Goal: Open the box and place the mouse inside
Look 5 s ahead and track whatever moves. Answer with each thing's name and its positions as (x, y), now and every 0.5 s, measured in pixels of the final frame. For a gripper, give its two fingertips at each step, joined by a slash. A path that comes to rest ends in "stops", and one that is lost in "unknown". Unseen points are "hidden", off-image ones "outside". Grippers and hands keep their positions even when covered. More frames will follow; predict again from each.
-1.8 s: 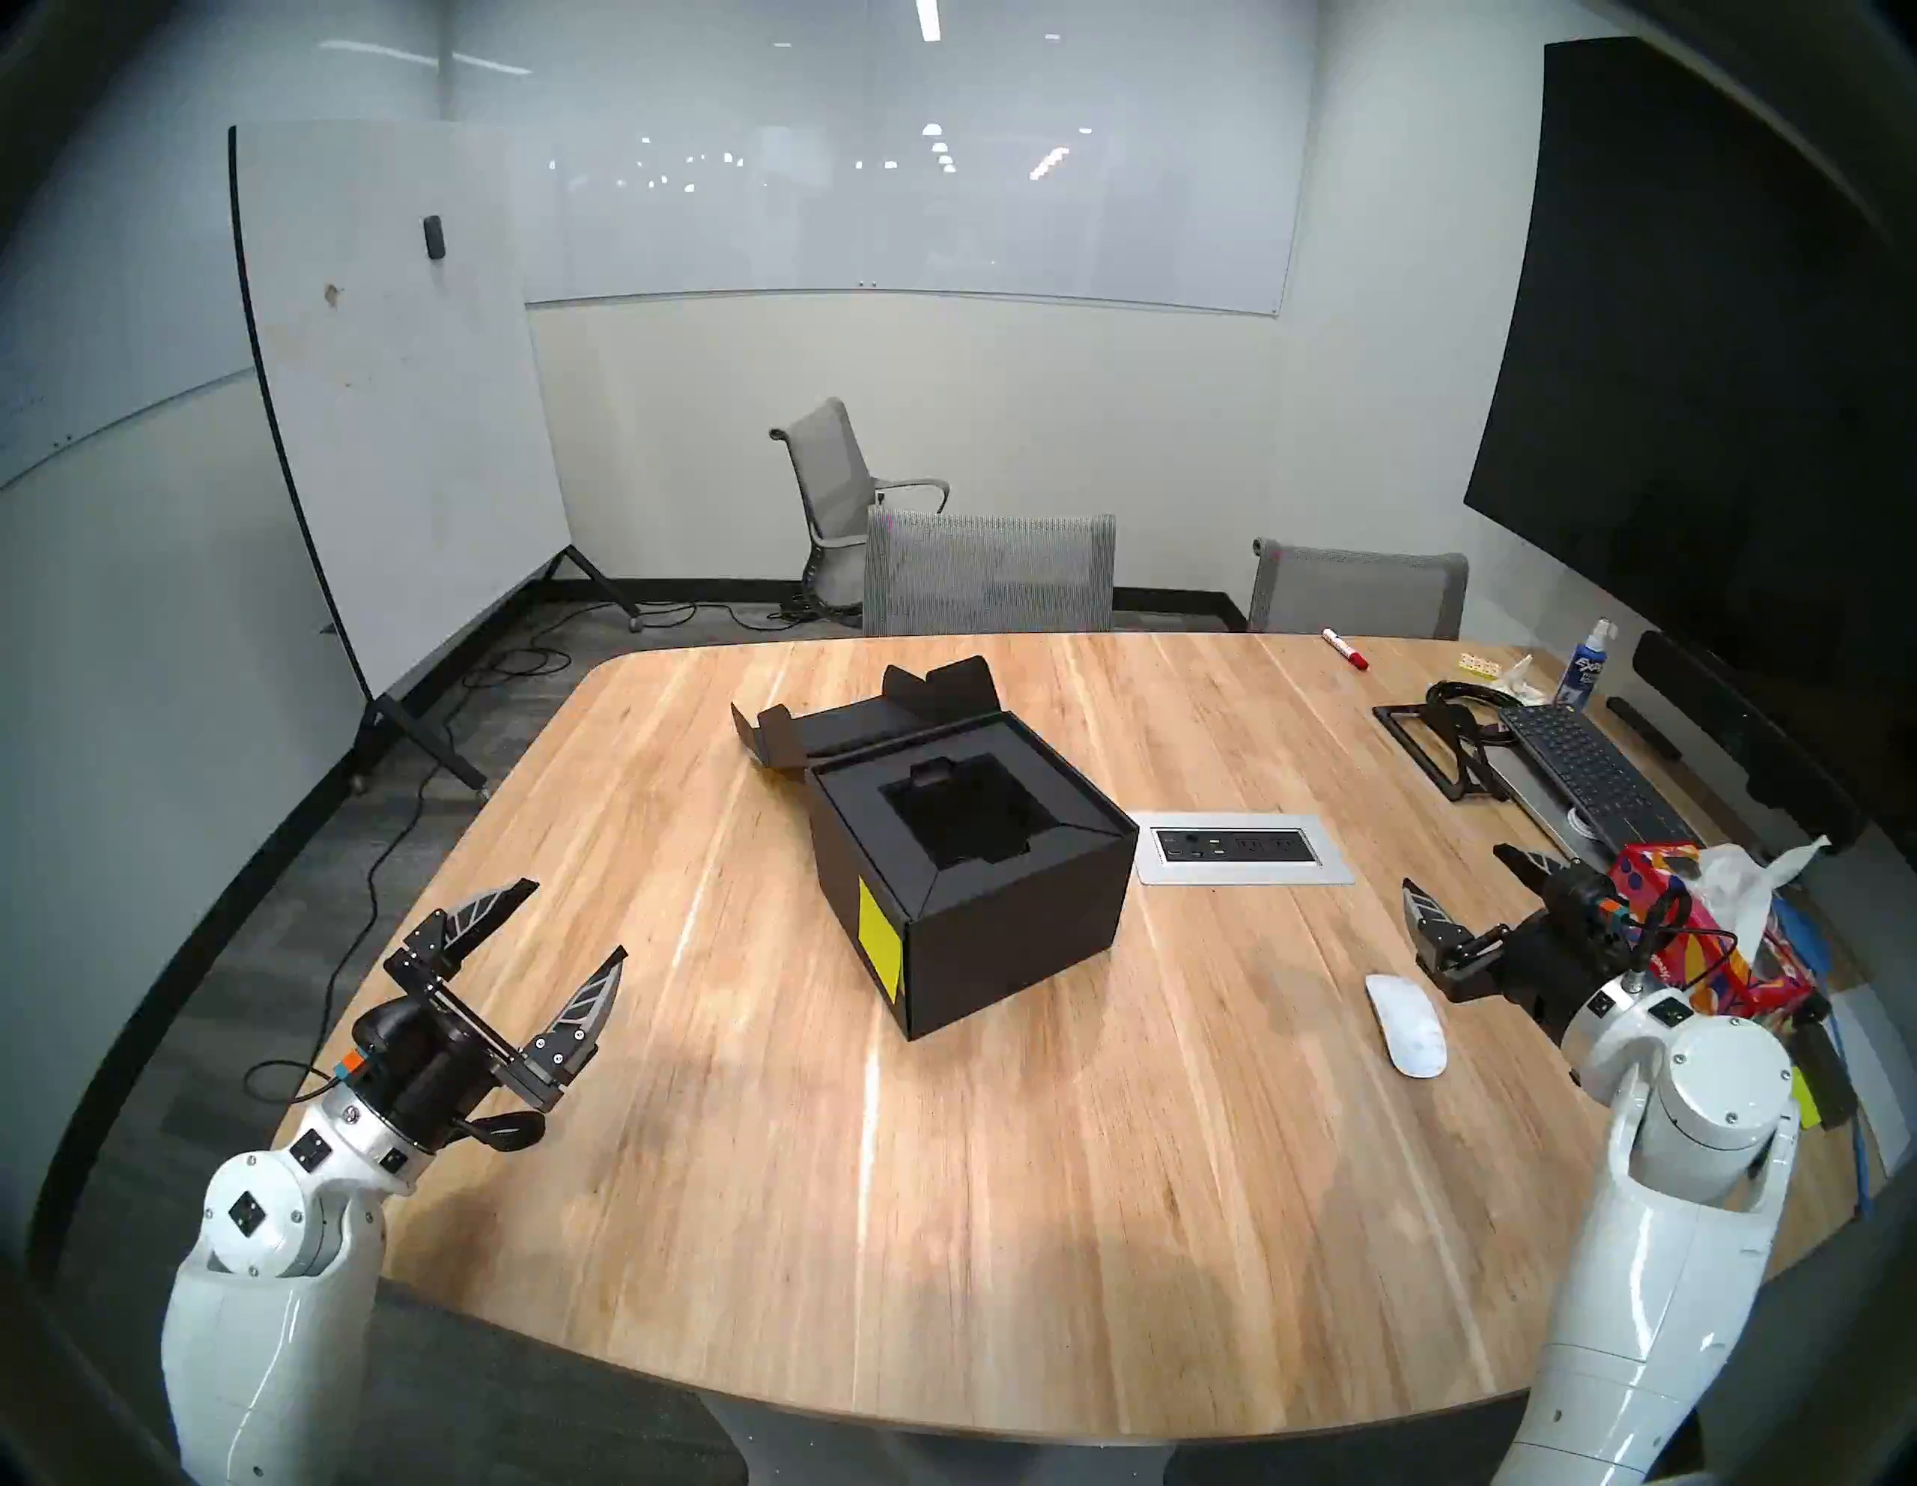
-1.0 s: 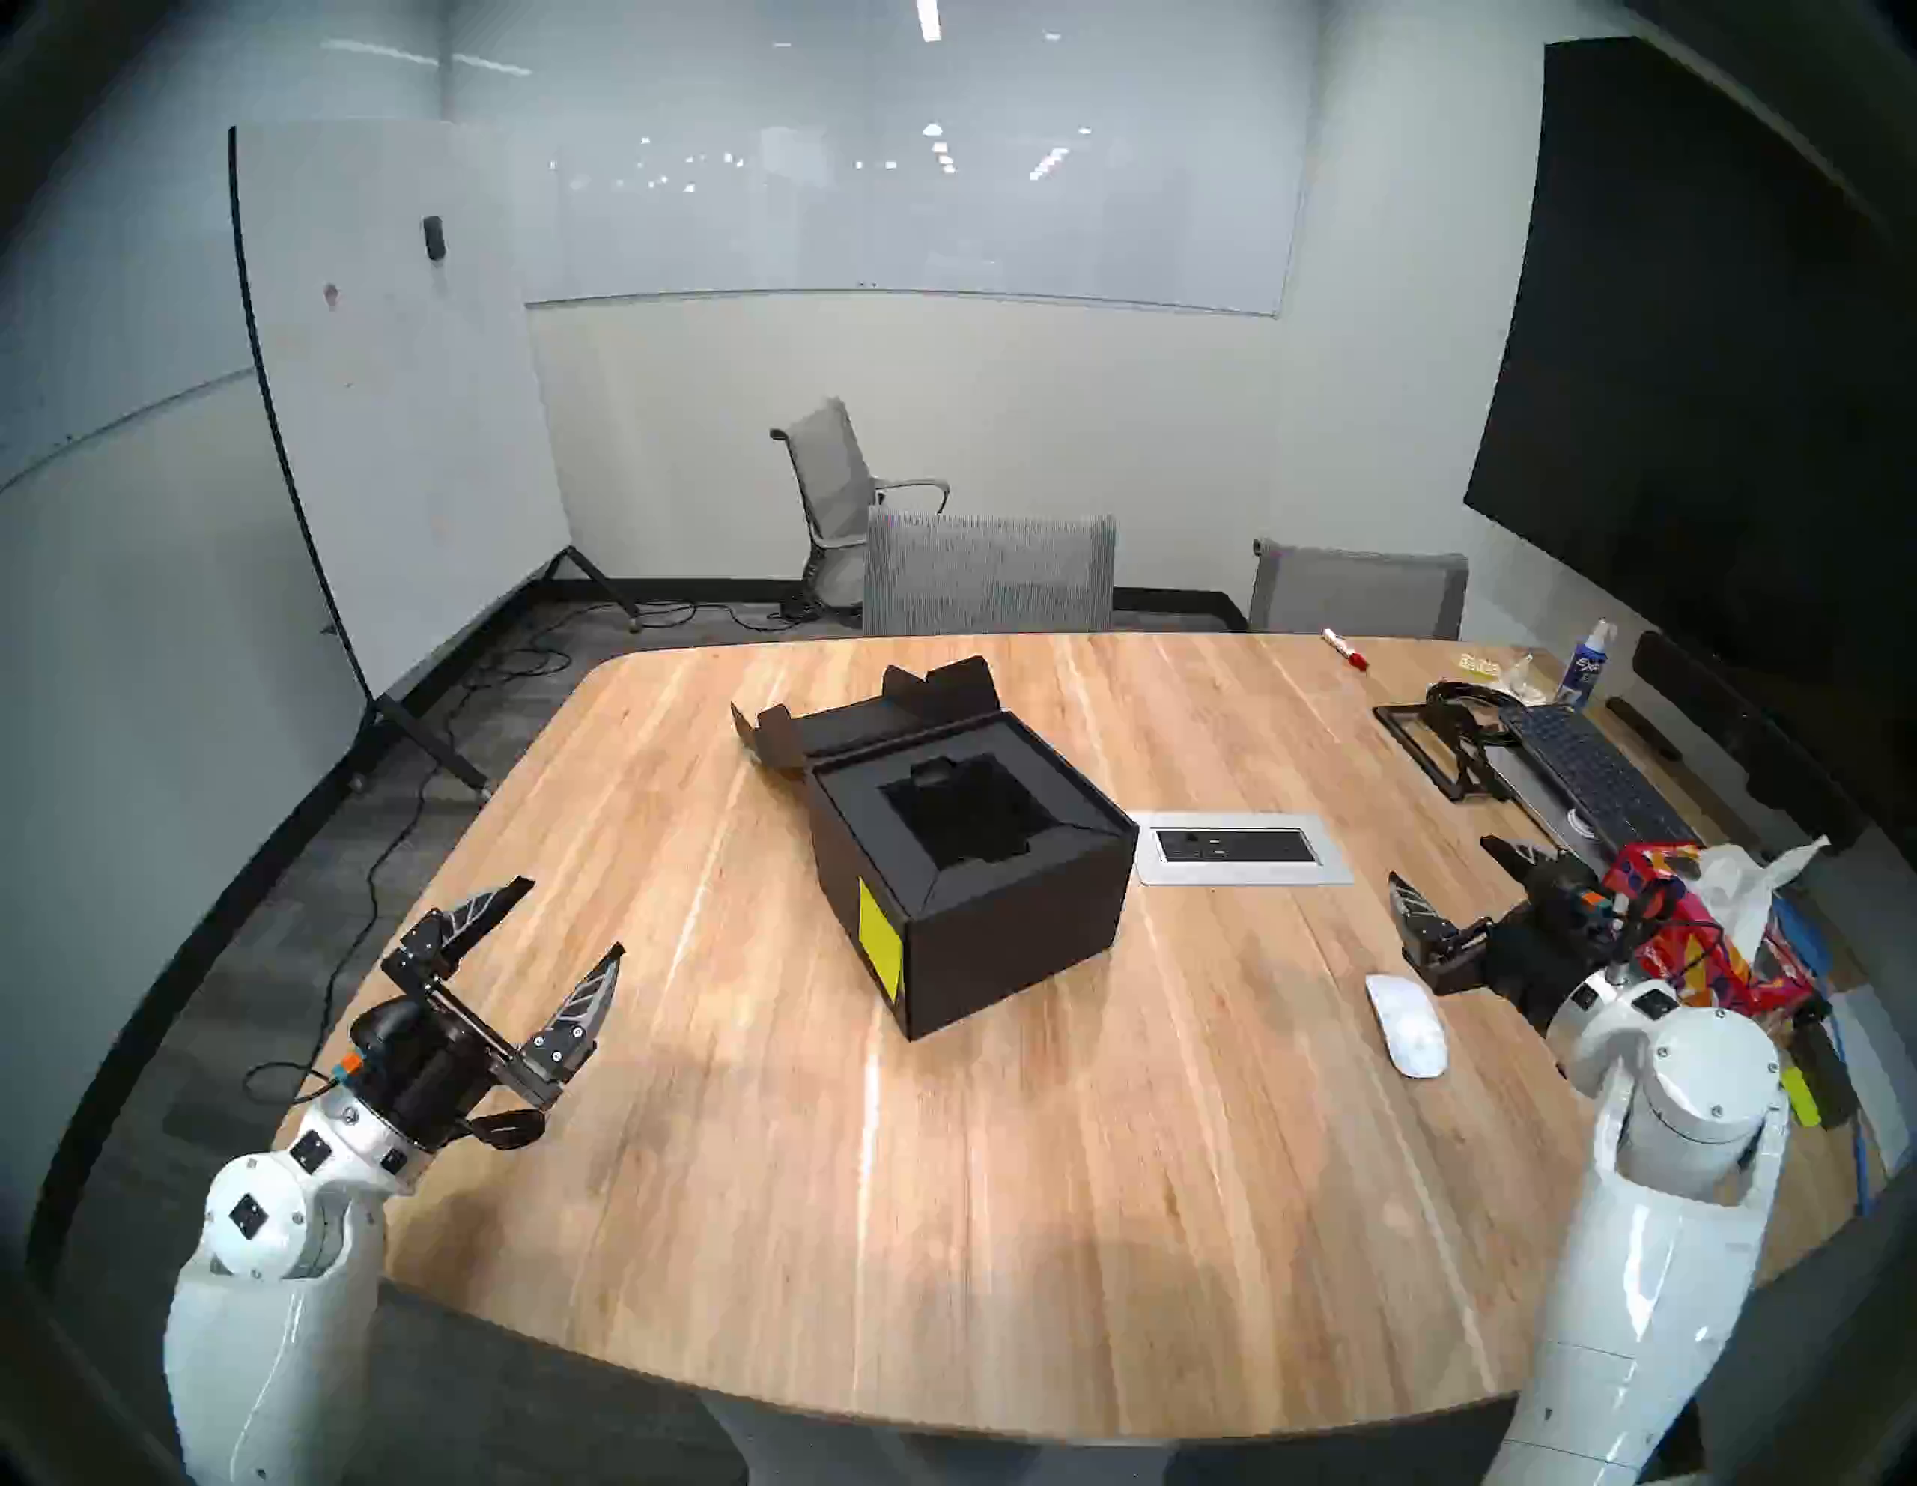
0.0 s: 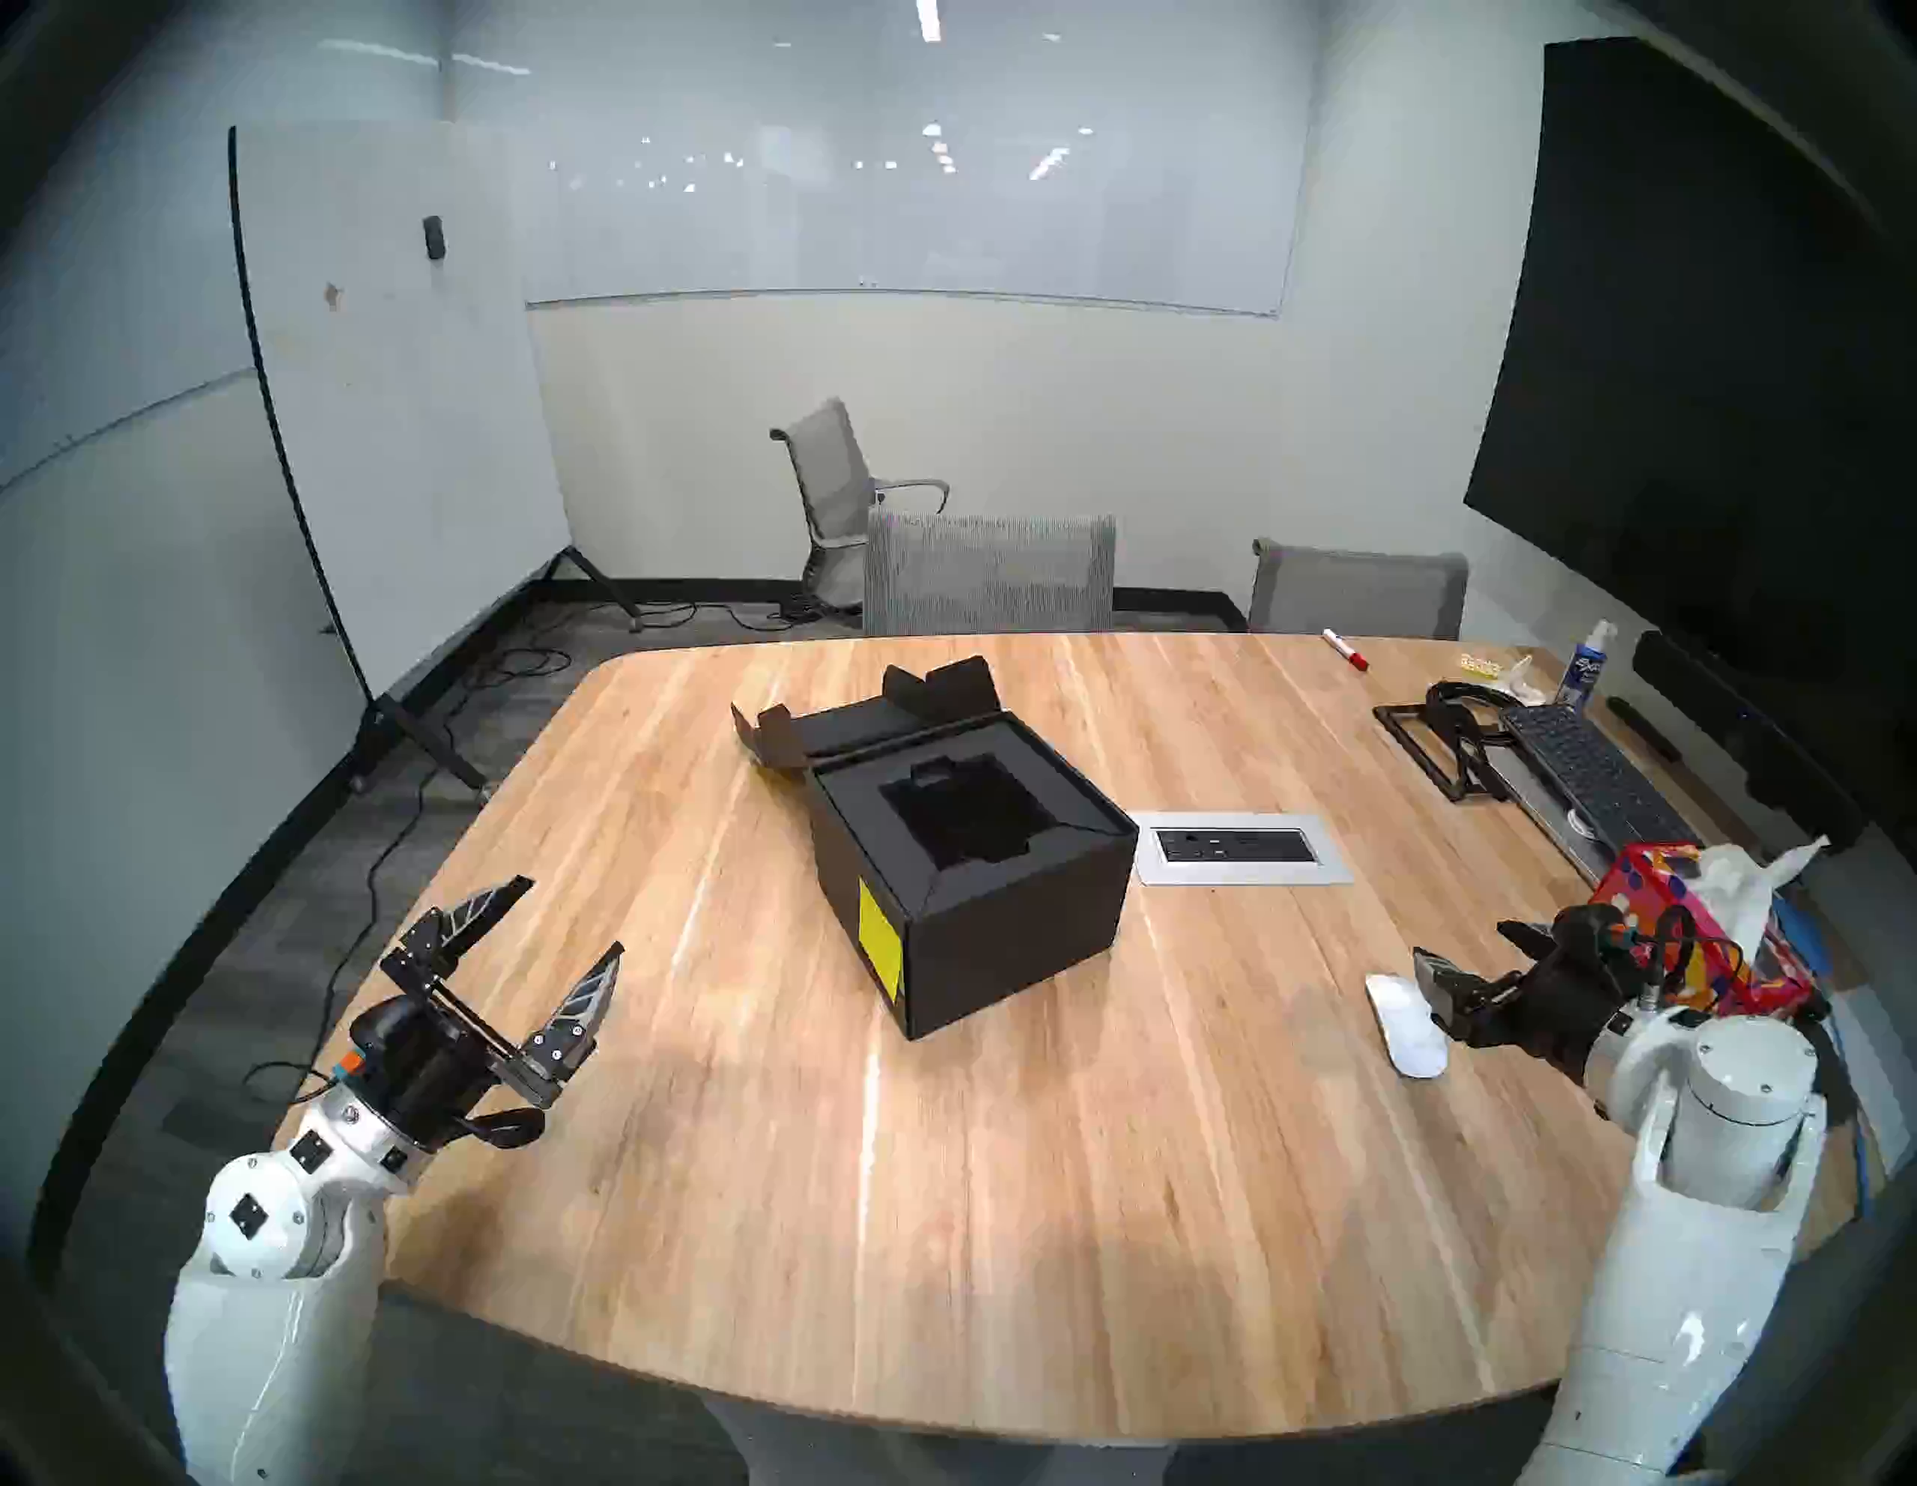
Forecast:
robot's right gripper: (1494, 929)/(1413, 952) (1469, 942)/(1391, 954) (1455, 953)/(1377, 960) (1446, 966)/(1369, 973) (1444, 974)/(1368, 983) (1446, 986)/(1370, 994) stops

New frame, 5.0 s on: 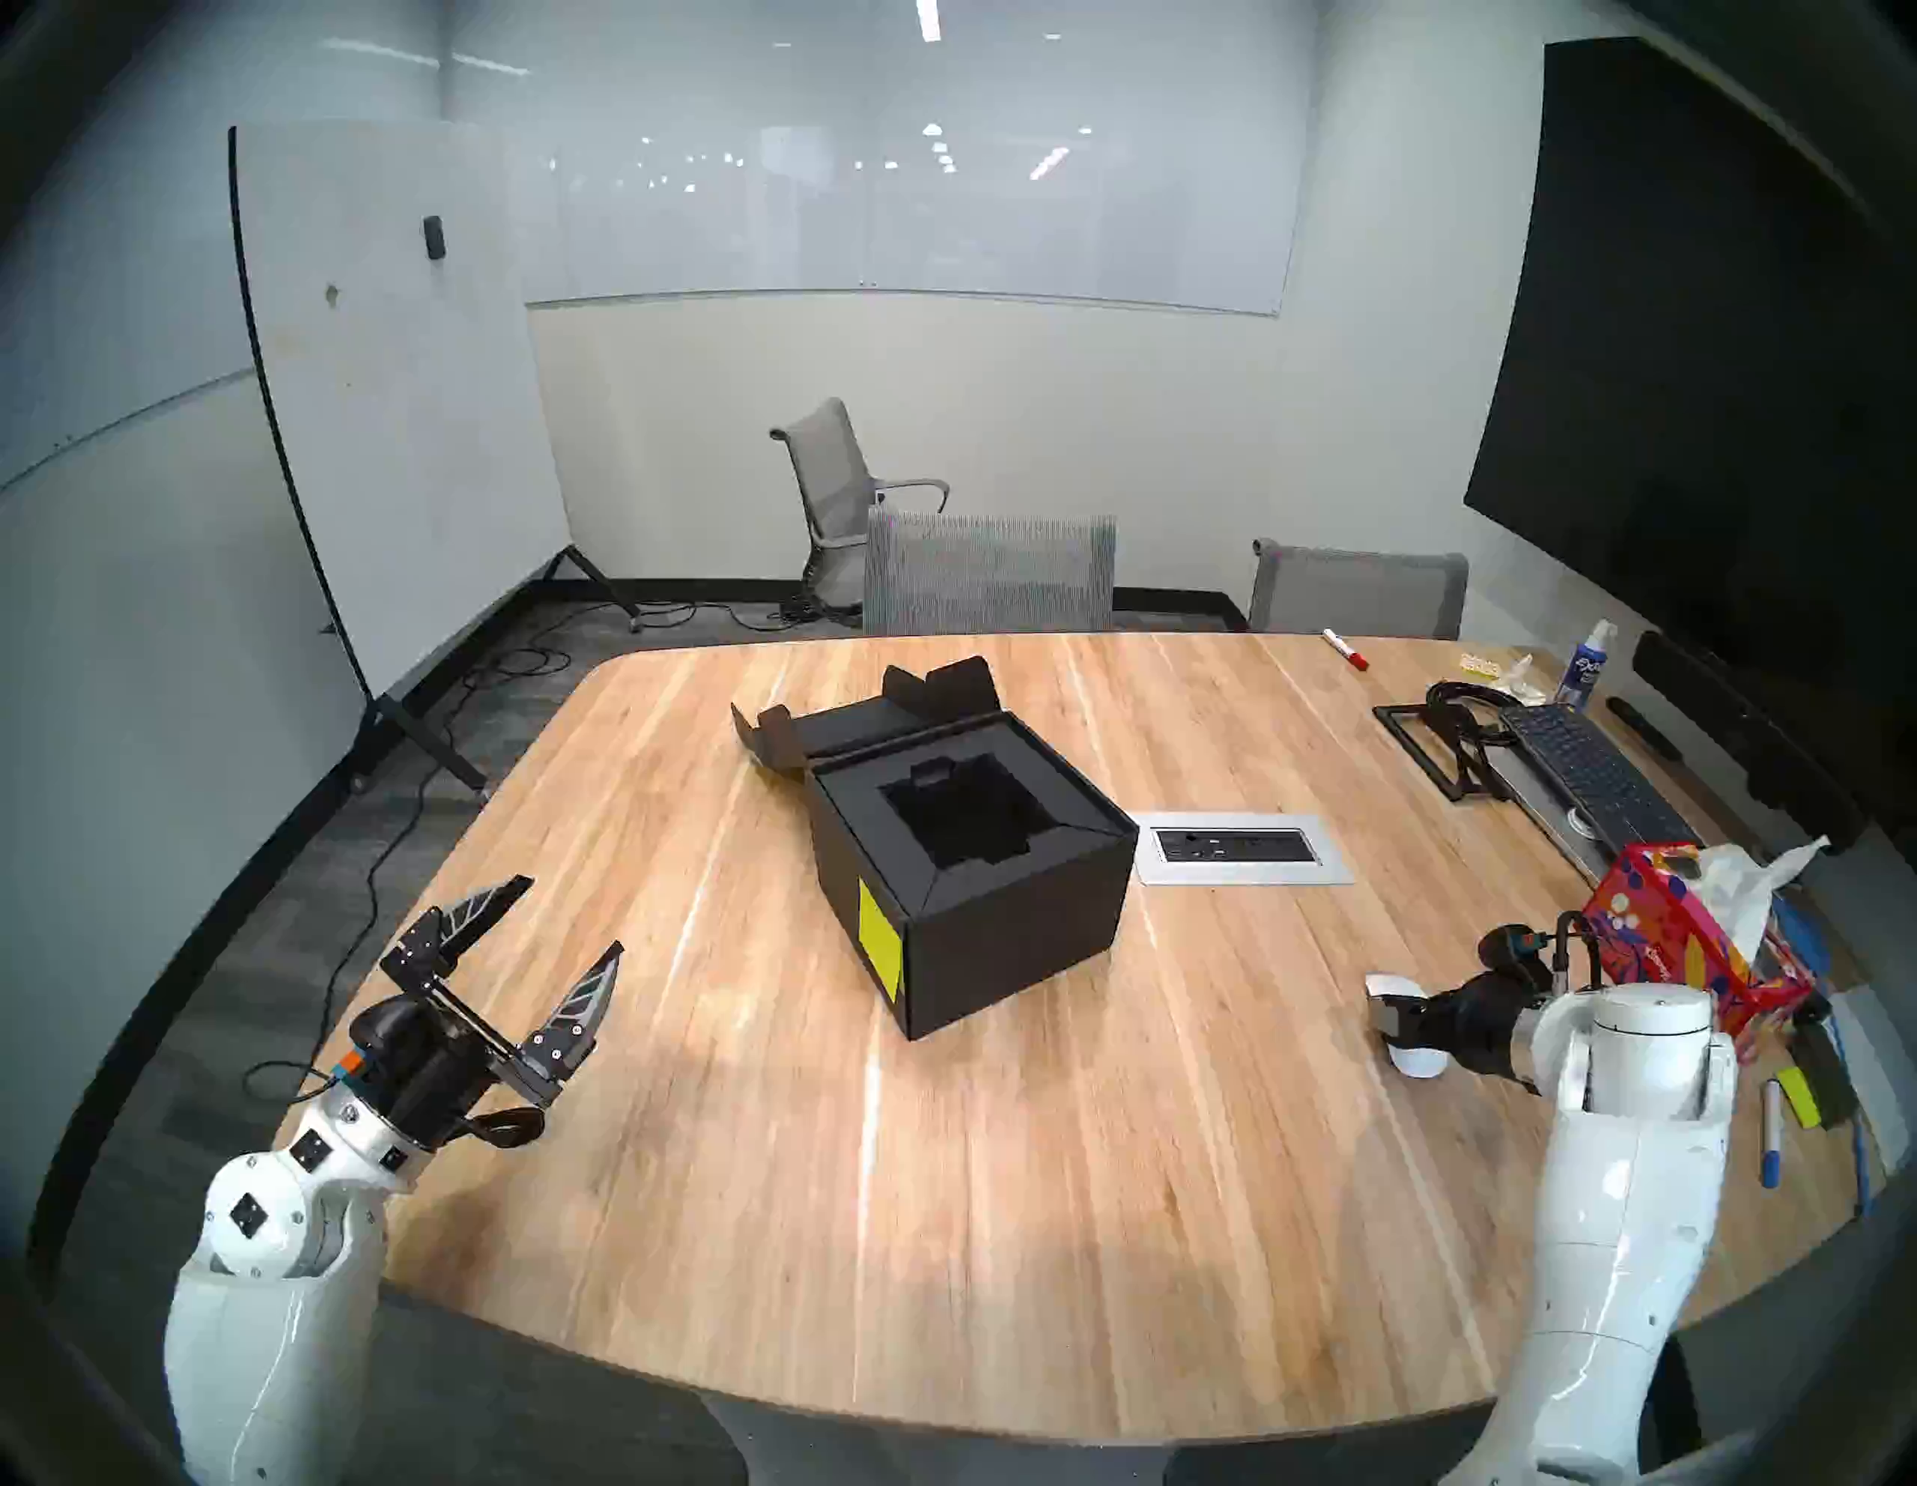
white computer mouse: (1405, 1025) (1406, 1023) (1407, 1021) (1408, 1019) (1428, 977) (1435, 932) (1420, 881) (1392, 854) (1340, 826) (1297, 811) (1294, 819)
robot's right gripper: (1437, 996)/(1366, 1001) (1431, 1002)/(1361, 1006) (1422, 1005)/(1364, 1008) (1410, 998)/(1376, 1000) (1427, 970)/(1394, 975) (1444, 926)/(1413, 934) (1420, 880)/(1390, 892) (1393, 855)/(1365, 870) (1339, 819)/(1312, 837) (1290, 803)/(1262, 821) (1300, 813)/(1273, 831)

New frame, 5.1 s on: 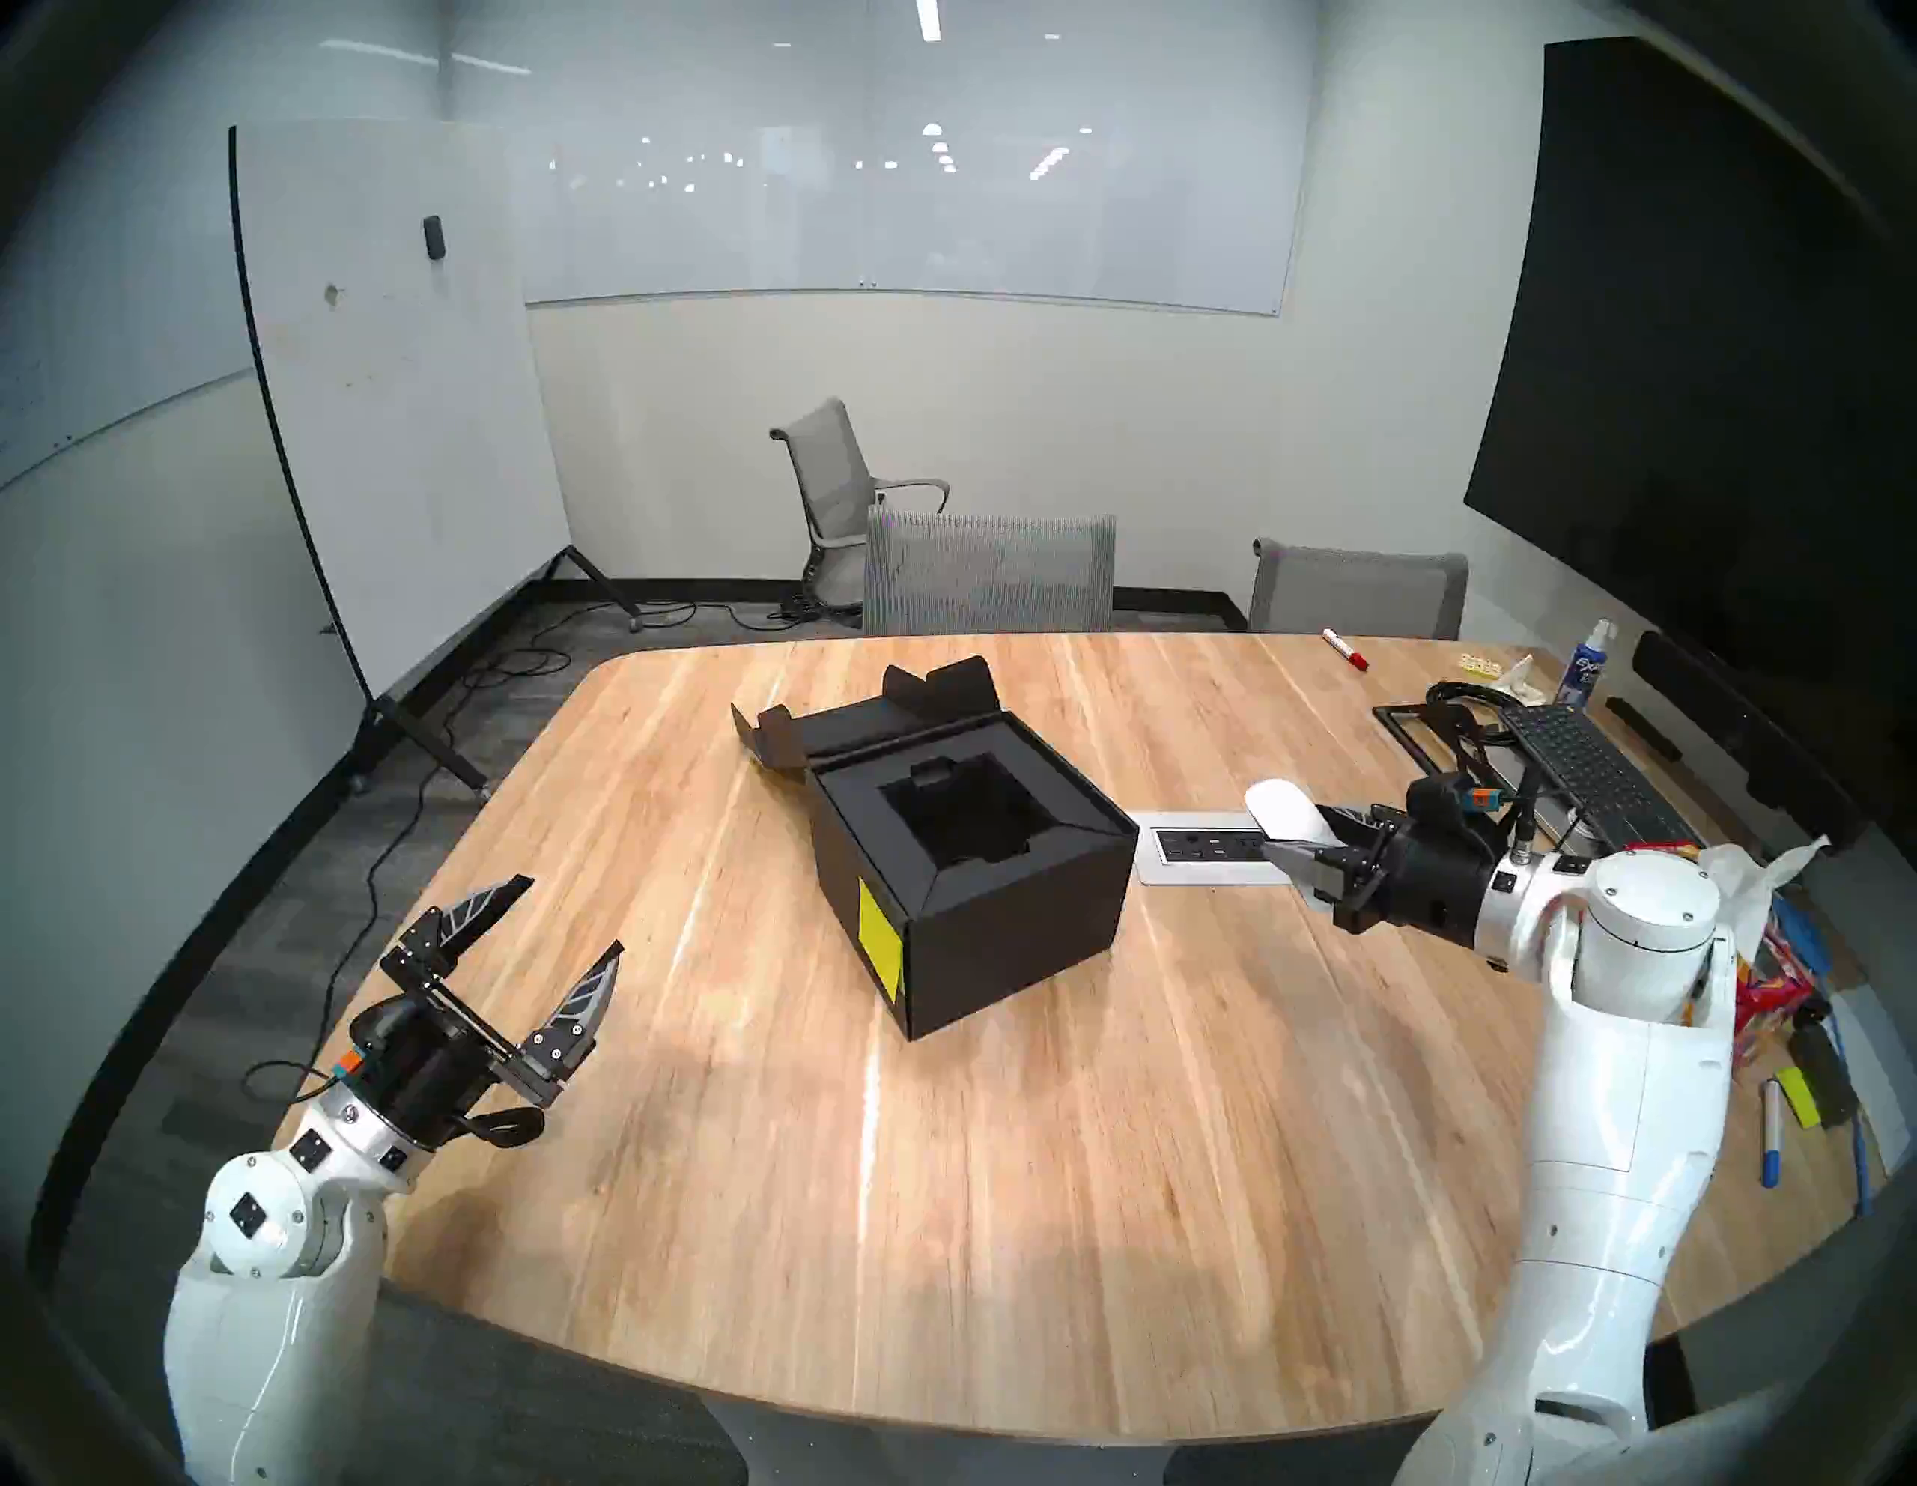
white computer mouse: (1294, 821) (1232, 783) (1180, 764) (1108, 755) (1054, 767) (1014, 789) (998, 780) (988, 762) (981, 770) (978, 798) (982, 832)
robot's right gripper: (1294, 817)/(1268, 837) (1232, 779)/(1207, 801) (1182, 761)/(1157, 786) (1109, 749)/(1085, 776) (1057, 760)/(1033, 790) (1013, 784)/(989, 814) (1001, 768)/(977, 795) (989, 748)/(966, 774) (982, 767)/(959, 792) (978, 777)/(956, 801) (1006, 757)/(961, 806)

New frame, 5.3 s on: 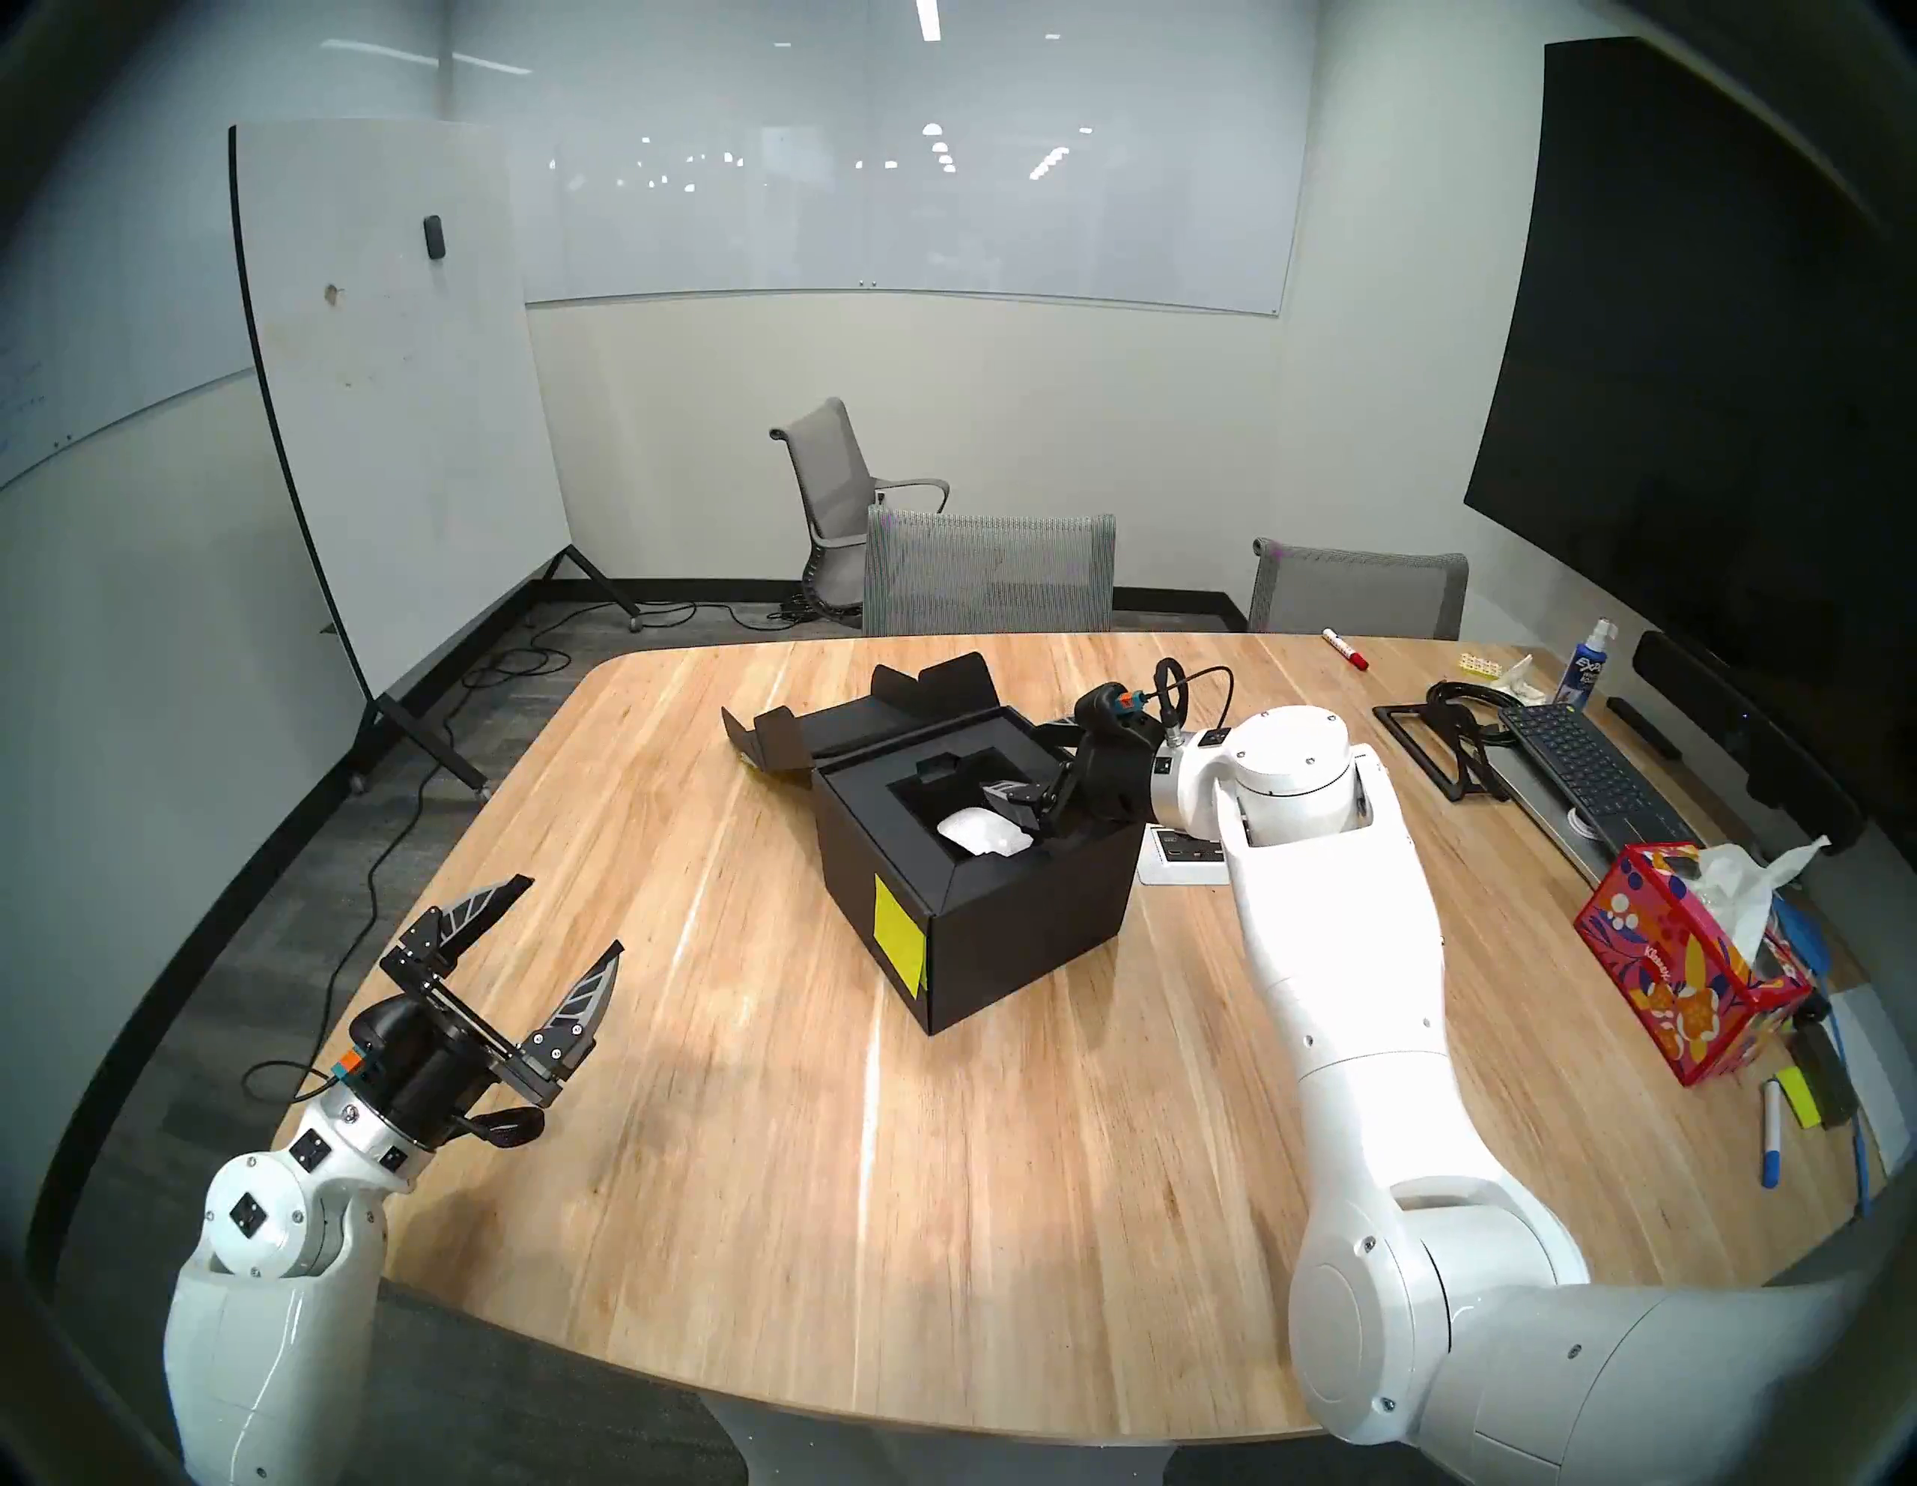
robot's left gripper: (534, 876)/(618, 938) (534, 876)/(618, 938) (534, 876)/(618, 938) (534, 876)/(617, 938) (534, 876)/(617, 938) (543, 880)/(626, 943) (597, 888)/(676, 949) (633, 867)/(705, 922) (654, 867)/(720, 917) (675, 849)/(738, 896) (695, 828)/(757, 871)
robot's right gripper: (1028, 737)/(982, 786) (1083, 708)/(1035, 757) (1210, 716)/(1156, 761) (1250, 748)/(1196, 795) stops

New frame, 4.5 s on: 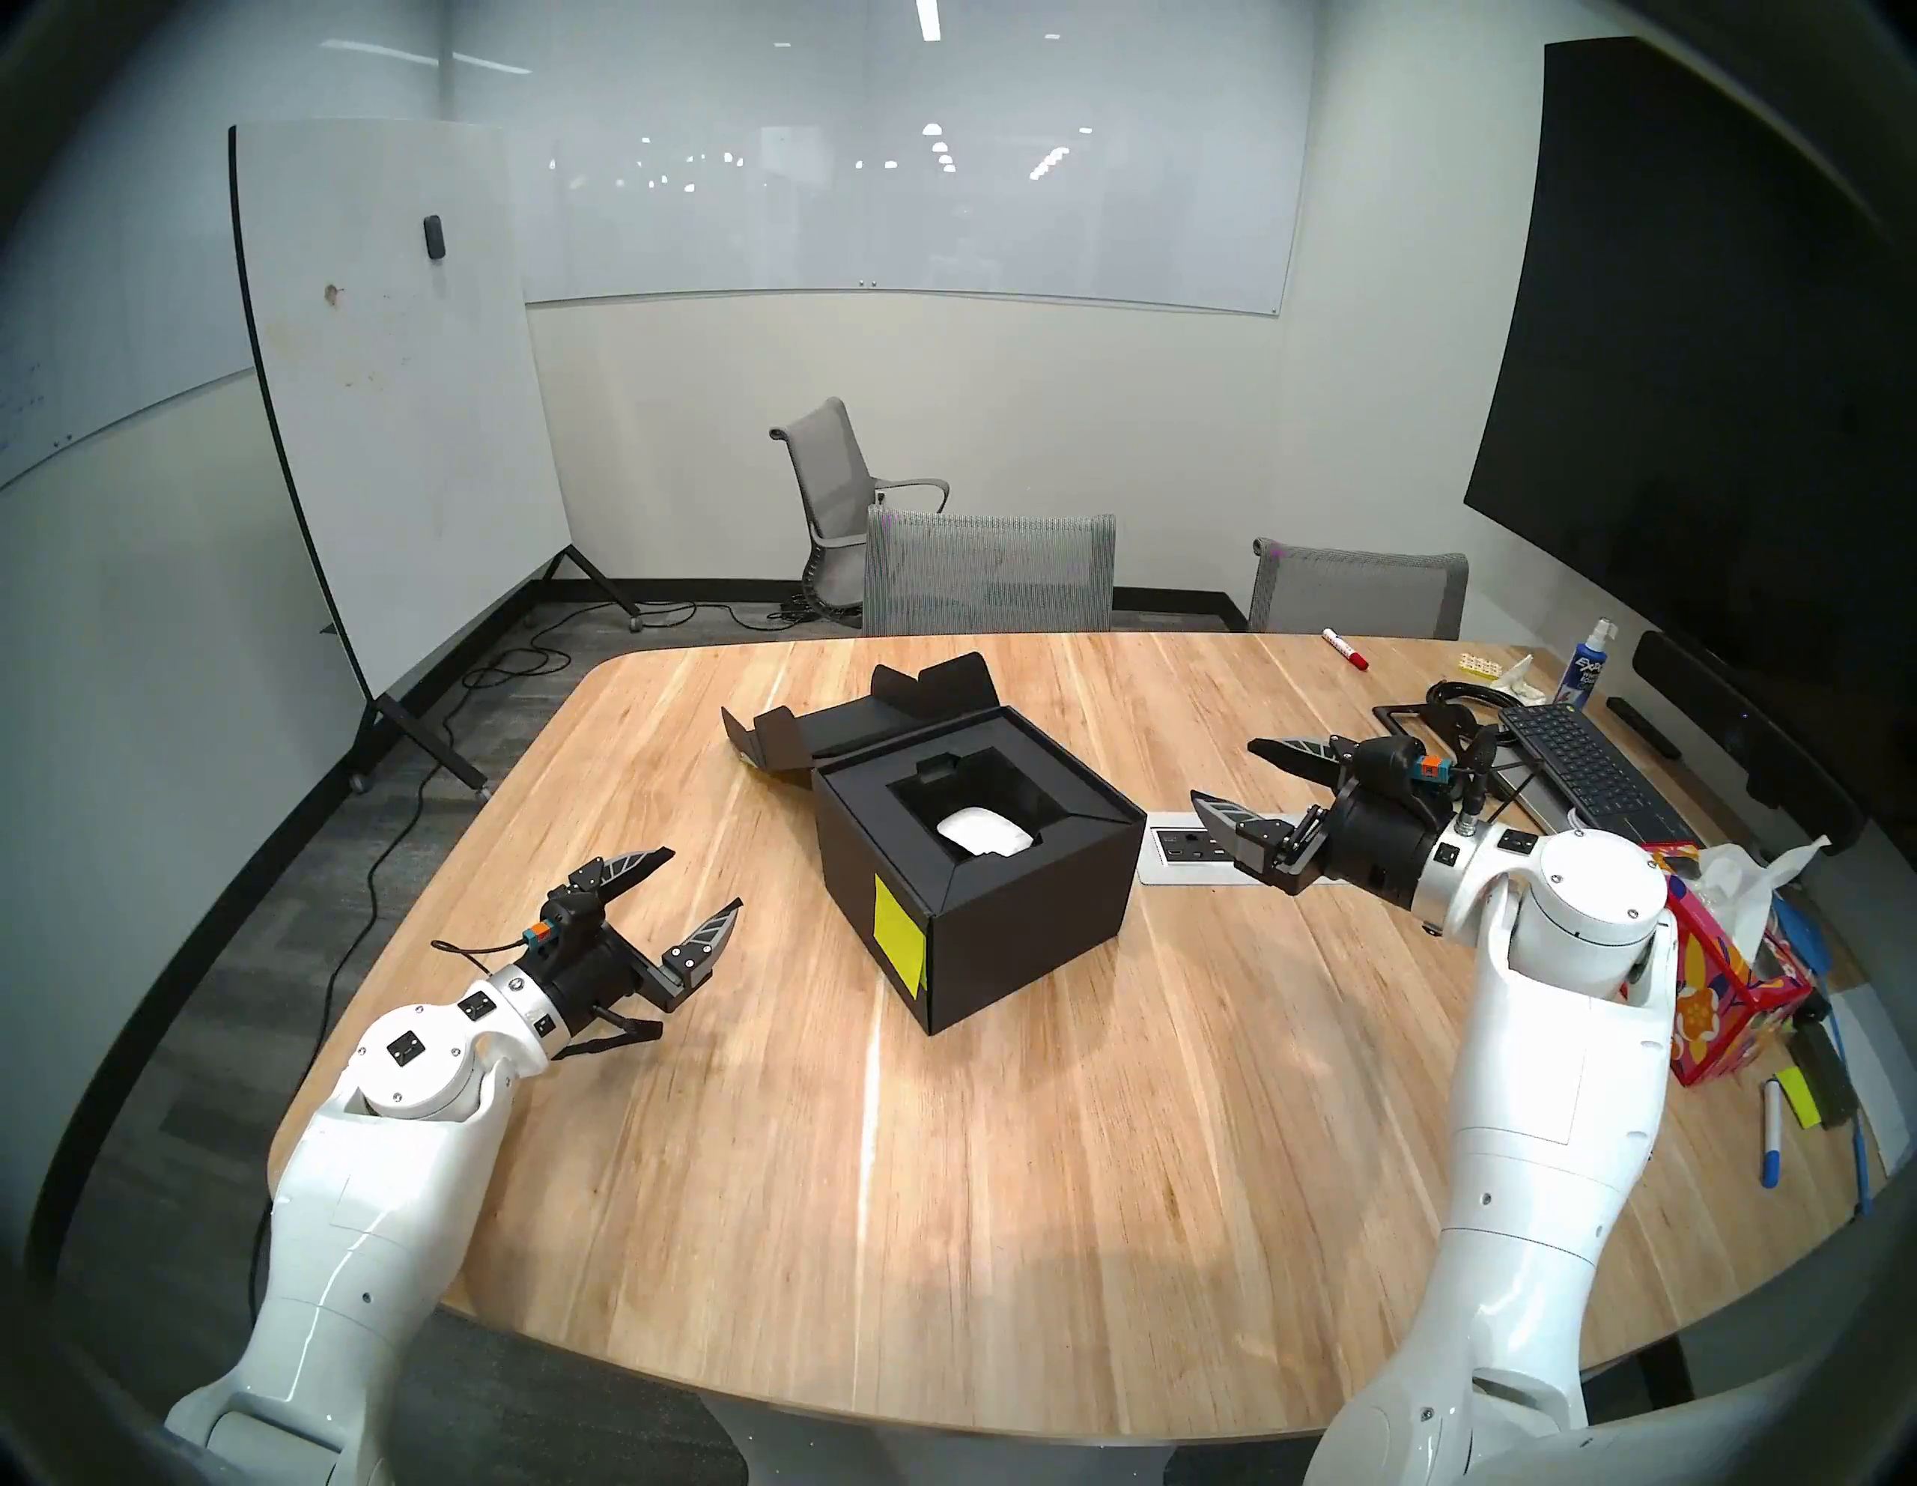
robot's left gripper: (675, 849)/(738, 896) (695, 828)/(757, 871) (712, 815)/(772, 857) (727, 805)/(786, 846) (742, 806)/(797, 846) (737, 798)/(794, 835) (752, 780)/(809, 817) (762, 797)/(816, 835) (751, 798)/(804, 838) (780, 777)/(834, 817) (802, 775)/(853, 821)

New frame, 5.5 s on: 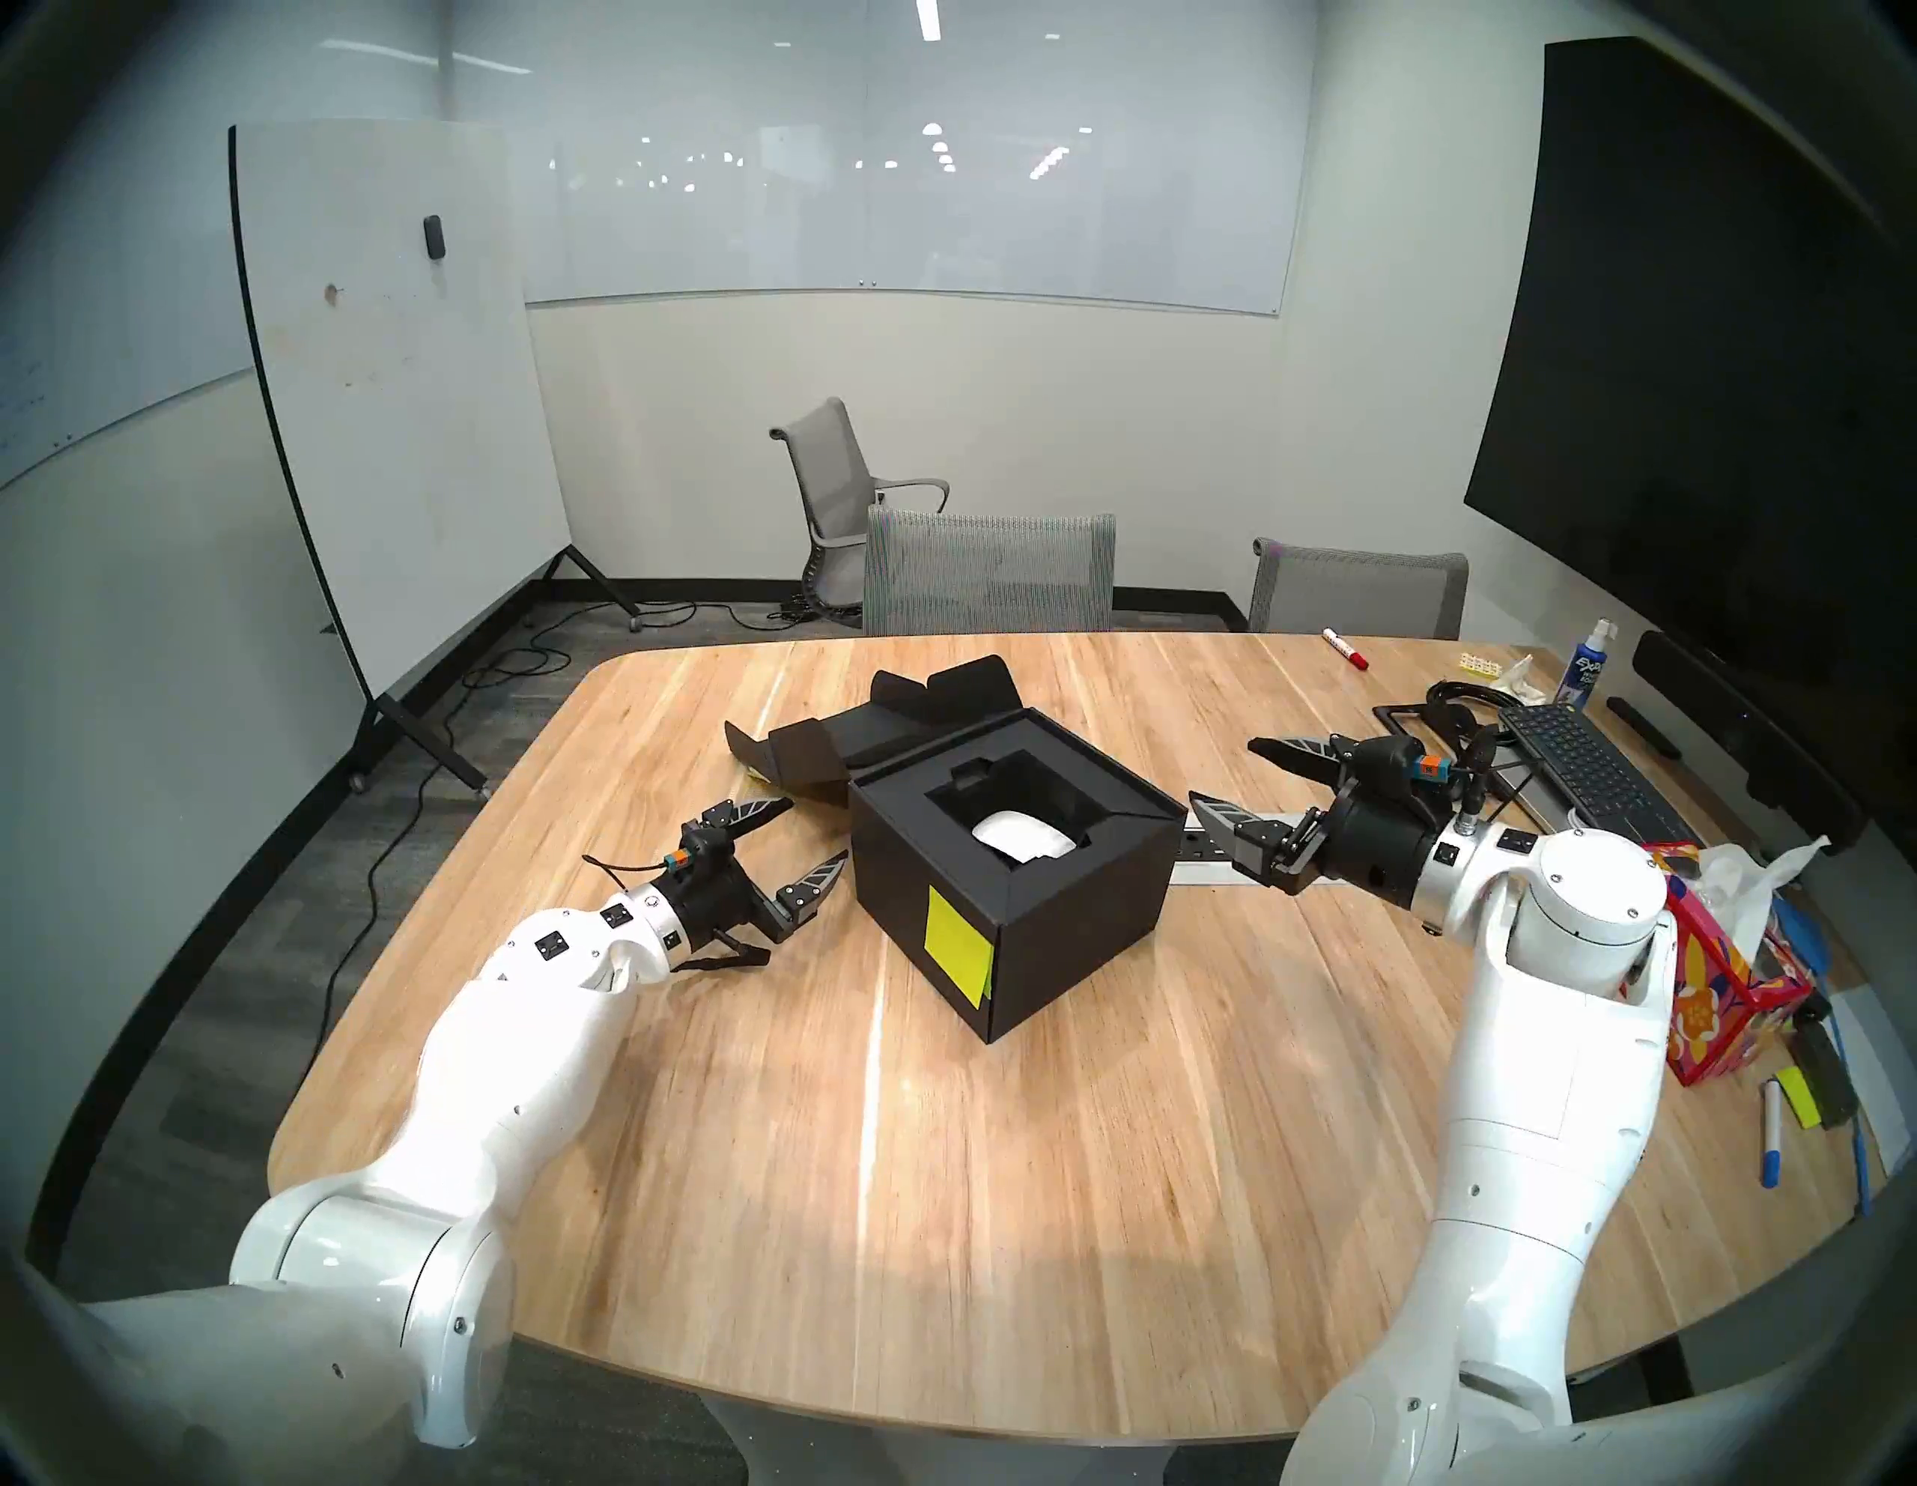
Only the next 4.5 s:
robot's left gripper: (795, 799)/(846, 847) (783, 796)/(836, 840) (811, 792)/(865, 834) (836, 784)/(888, 829) (829, 815)/(879, 863) (814, 820)/(867, 860) (813, 817)/(868, 844) (813, 813)/(867, 828) (833, 803)/(886, 823) (832, 785)/(887, 805)

